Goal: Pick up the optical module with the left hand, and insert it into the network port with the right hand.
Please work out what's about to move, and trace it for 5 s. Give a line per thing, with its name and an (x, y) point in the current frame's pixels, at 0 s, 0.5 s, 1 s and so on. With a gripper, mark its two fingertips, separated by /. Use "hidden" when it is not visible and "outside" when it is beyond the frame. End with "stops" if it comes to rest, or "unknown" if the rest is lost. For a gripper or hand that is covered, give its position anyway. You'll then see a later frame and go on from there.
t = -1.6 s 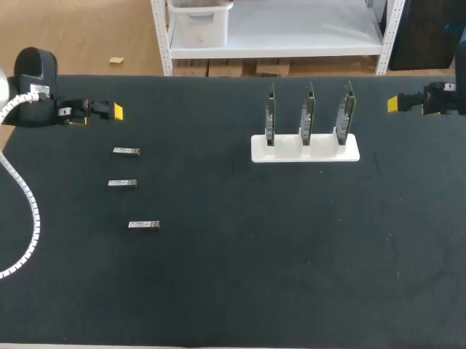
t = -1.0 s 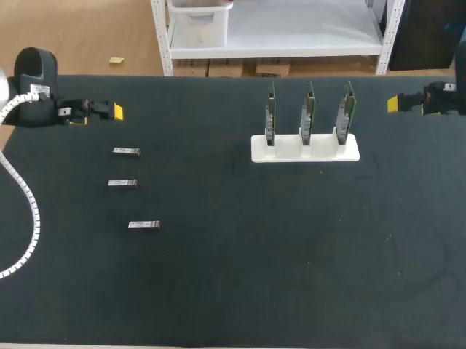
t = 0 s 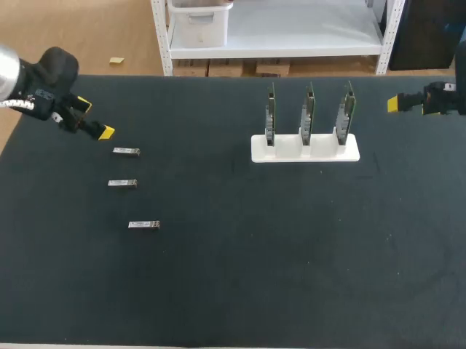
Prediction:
silver optical module: (127, 152) (127, 152) (127, 152) (127, 152) (127, 152) (127, 152) (129, 131) (144, 71) (176, 25) (210, 24) (239, 39)
robot's left gripper: (88, 110)/(109, 133) (105, 116)/(110, 148) (111, 131)/(112, 162) (119, 140)/(116, 170) (119, 140)/(115, 169) (120, 145)/(117, 167) (123, 147)/(123, 151) (132, 70)/(133, 73) (171, 31)/(173, 34) (211, 36)/(212, 39) (244, 47)/(243, 50)

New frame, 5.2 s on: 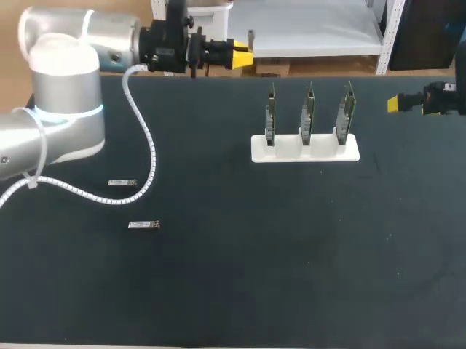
silver optical module: (250, 44) (265, 61) (274, 70) stops
robot's left gripper: (252, 54)/(252, 58) (266, 73)/(266, 76) (277, 80)/(277, 84) (275, 81)/(275, 84) stops
robot's right gripper: (392, 109)/(424, 112) (392, 109)/(424, 112) (392, 109)/(424, 112) (392, 109)/(424, 112) (392, 109)/(424, 112) (382, 74)/(411, 63) (336, 71)/(355, 48) (316, 81)/(319, 52) (302, 81)/(296, 57) (292, 79)/(287, 56) (280, 82)/(275, 57)

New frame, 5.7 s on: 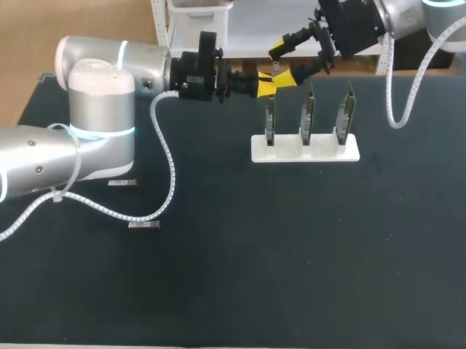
robot's left gripper: (275, 84)/(275, 87) (275, 84)/(275, 87) (276, 85)/(276, 88) (270, 78)/(272, 96) (254, 88)/(256, 113) (256, 97)/(257, 122) (259, 102)/(258, 126) stops
robot's right gripper: (275, 82)/(270, 57) (274, 77)/(272, 63) (275, 71)/(274, 67) (276, 70)/(276, 66) (277, 71)/(277, 67) (278, 72)/(278, 68) (279, 72)/(279, 68) (279, 73)/(279, 69) (280, 72)/(279, 68) (277, 71)/(276, 67) (272, 74)/(271, 70)

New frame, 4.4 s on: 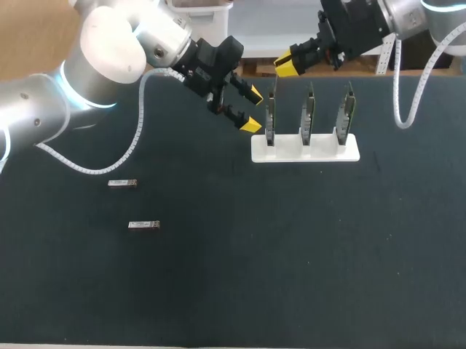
robot's right gripper: (278, 72)/(278, 68) (272, 73)/(272, 68) stops

